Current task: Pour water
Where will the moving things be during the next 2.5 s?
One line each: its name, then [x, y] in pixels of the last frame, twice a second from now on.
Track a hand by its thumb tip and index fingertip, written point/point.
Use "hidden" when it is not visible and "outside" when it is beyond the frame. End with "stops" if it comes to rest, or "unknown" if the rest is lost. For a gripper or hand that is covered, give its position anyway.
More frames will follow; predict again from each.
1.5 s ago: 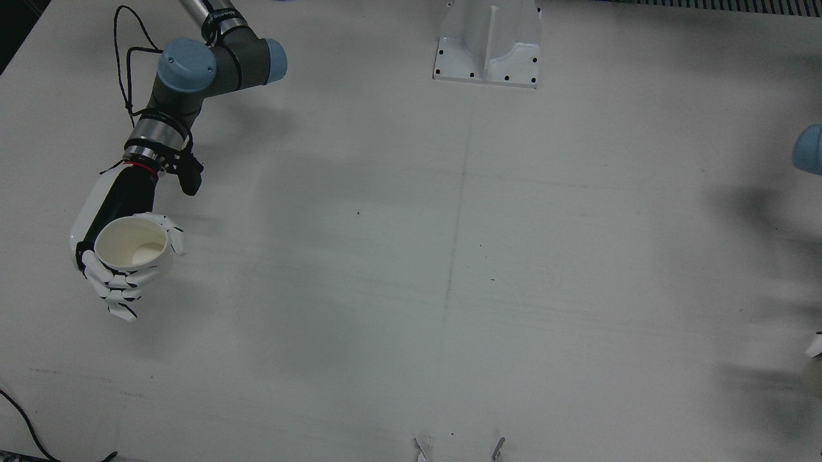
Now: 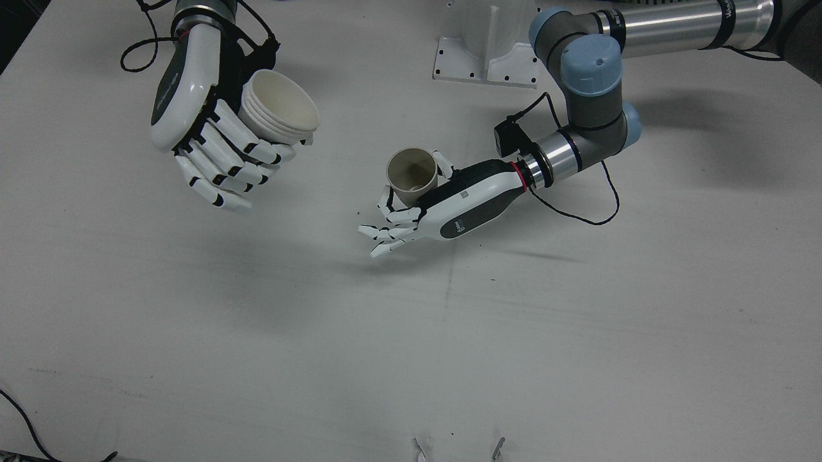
white ribbed cup: [279, 109] [353, 128] [349, 141] [227, 146] [116, 159] [103, 223]
beige cup: [412, 176] [413, 177] [460, 205] [575, 274] [692, 339] [799, 366]
left robot hand: [308, 141]/[292, 155] [374, 140]/[366, 168] [370, 145]/[363, 179] [262, 162]/[243, 186] [163, 184]/[135, 200] [145, 236]/[125, 255]
right robot hand: [434, 153]/[381, 201] [433, 152]/[381, 201] [468, 180]/[428, 230] [557, 250]/[545, 301] [652, 317]/[666, 367] [766, 345]/[791, 397]

